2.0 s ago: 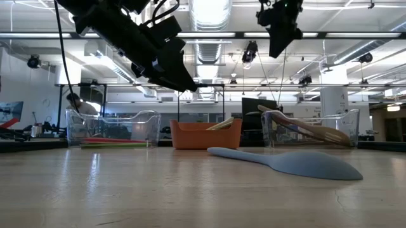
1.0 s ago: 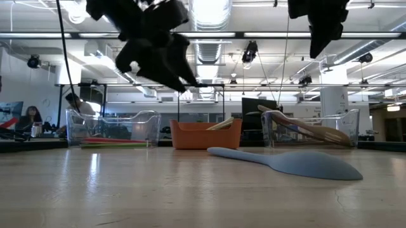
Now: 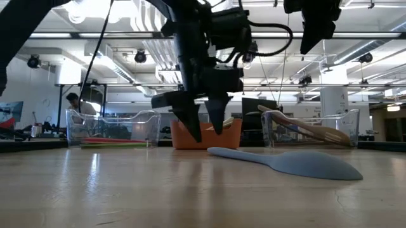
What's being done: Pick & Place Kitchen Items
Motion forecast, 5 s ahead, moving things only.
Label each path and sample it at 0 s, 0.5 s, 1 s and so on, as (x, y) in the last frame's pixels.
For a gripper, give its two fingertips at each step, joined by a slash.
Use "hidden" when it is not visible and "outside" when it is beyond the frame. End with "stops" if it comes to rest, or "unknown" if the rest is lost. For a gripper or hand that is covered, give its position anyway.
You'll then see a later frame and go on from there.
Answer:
grey silicone spoon: (293, 163) (293, 163) (298, 159) (306, 152) (314, 148) (318, 148) (317, 149) (316, 150) (315, 152) stops
robot's left gripper: (215, 131)/(197, 139) (218, 149)/(199, 156) (211, 160)/(199, 163) (204, 161)/(198, 162) (208, 149)/(203, 147) (208, 141)/(208, 141) (227, 131)/(216, 134) (236, 134)/(217, 140) (232, 153)/(218, 161) (228, 156)/(221, 161) (227, 157)/(224, 159)
robot's right gripper: (303, 52)/(303, 54) (303, 52)/(303, 54) (303, 52)/(303, 54) (303, 52)/(303, 54) (306, 43)/(306, 44) (314, 28)/(315, 29) (308, 31)/(308, 32) (308, 31)/(308, 32) (308, 30)/(308, 32) stops

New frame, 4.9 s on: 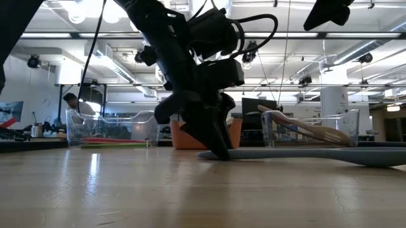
grey silicone spoon: (315, 154) (317, 153) (321, 153) (320, 153) (320, 153) (320, 153) (320, 153) (320, 153) (320, 149) (317, 132) (310, 109)
robot's left gripper: (227, 157)/(224, 160) (229, 154)/(228, 155) (236, 147)/(236, 147) (235, 115)/(235, 115) (207, 62)/(207, 62) (176, 54)/(176, 54) (171, 58)/(171, 58) stops
robot's right gripper: (305, 28)/(305, 30) (310, 26)/(310, 28) (316, 19)/(317, 20) (312, 23)/(313, 25) (310, 56)/(310, 58) (315, 86)/(314, 88) (323, 125)/(319, 128) (325, 157)/(319, 156) (329, 173)/(326, 171) (324, 165)/(324, 165) (299, 114)/(298, 114)

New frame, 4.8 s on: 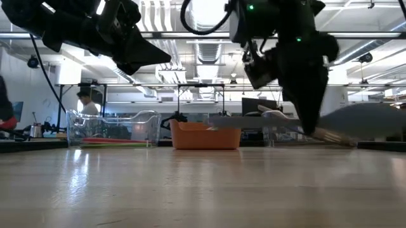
grey silicone spoon: (315, 122) (302, 89) (288, 55) (292, 76) (289, 103) (292, 106) (301, 106) (298, 101) (290, 109) (292, 119) (290, 120)
robot's right gripper: (311, 137)/(311, 137) (290, 84)/(290, 84) (281, 60)/(282, 60) (287, 80)/(288, 80) (287, 106)/(288, 105) (293, 112)/(293, 111) (300, 110)/(301, 109) (294, 104)/(295, 103) (288, 111)/(289, 110) (289, 121)/(290, 120) (286, 127)/(287, 126)

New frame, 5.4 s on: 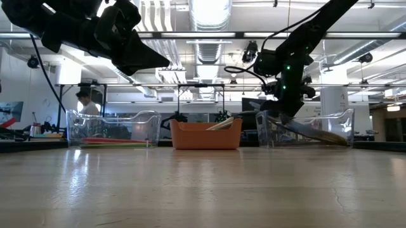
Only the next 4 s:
robot's left gripper: (169, 64)/(169, 64) (169, 64)/(169, 64) (170, 58)/(170, 58) (143, 58)/(143, 58) (105, 49)/(105, 49) (101, 73)/(101, 73) stops
robot's right gripper: (286, 128)/(289, 126) (284, 110)/(288, 108) (267, 74)/(268, 74) (269, 34)/(269, 34) (317, 30)/(317, 30) (322, 64)/(322, 64) (320, 67)/(320, 67) stops

